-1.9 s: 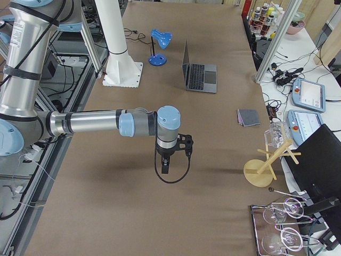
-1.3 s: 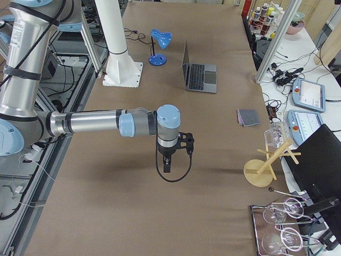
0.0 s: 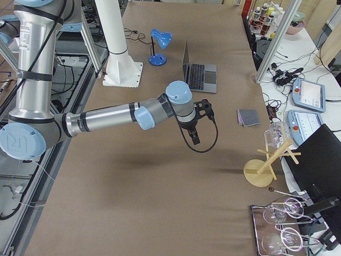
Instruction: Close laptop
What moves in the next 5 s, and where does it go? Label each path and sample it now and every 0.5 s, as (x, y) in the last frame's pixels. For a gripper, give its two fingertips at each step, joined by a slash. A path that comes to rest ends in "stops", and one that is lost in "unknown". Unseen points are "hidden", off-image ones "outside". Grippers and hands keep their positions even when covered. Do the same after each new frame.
robot's left gripper: outside outside (202, 2)/(197, 4) (192, 18)/(188, 17) (183, 32)/(179, 31) (175, 41)/(175, 41) (174, 45)/(174, 45) (176, 47)/(176, 47) (178, 46)/(178, 46) (184, 46)/(184, 46) (189, 45)/(189, 45)
robot's right gripper: (190, 126)/(196, 142) (188, 120)/(193, 136) (186, 103)/(189, 118) (179, 87)/(179, 101) (167, 81)/(167, 87) (162, 76)/(162, 76) (166, 67)/(166, 67) (172, 67)/(172, 67) (177, 66)/(177, 66) (179, 67)/(179, 67) (183, 67)/(183, 67)

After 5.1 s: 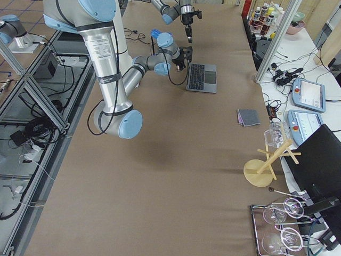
robot's left gripper: (190, 45)/(190, 45) (194, 45)/(194, 45) (197, 48)/(197, 48) (203, 51)/(203, 51) (210, 58)/(210, 58) (212, 60)/(212, 60) (210, 62)/(210, 62) (209, 59)/(209, 59) (204, 44)/(203, 46) (205, 21)/(201, 27) (202, 6)/(198, 11)
robot's right gripper: (184, 68)/(184, 68) (191, 70)/(191, 70) (196, 73)/(196, 73) (200, 78)/(200, 78) (202, 81)/(202, 81) (204, 87)/(204, 87) (205, 89)/(205, 89) (209, 86)/(209, 86) (213, 95)/(213, 100) (208, 116)/(212, 128) (197, 146)/(202, 162)

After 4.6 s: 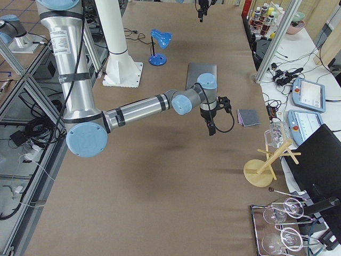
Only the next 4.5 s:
robot's left gripper: (205, 18)/(201, 24) (201, 5)/(197, 10) outside/(194, 4) outside/(192, 2) outside/(189, 2) stops
robot's right gripper: (207, 122)/(211, 135) (194, 151)/(199, 167) (174, 170)/(176, 188) (172, 167)/(174, 185) (168, 166)/(170, 184) stops

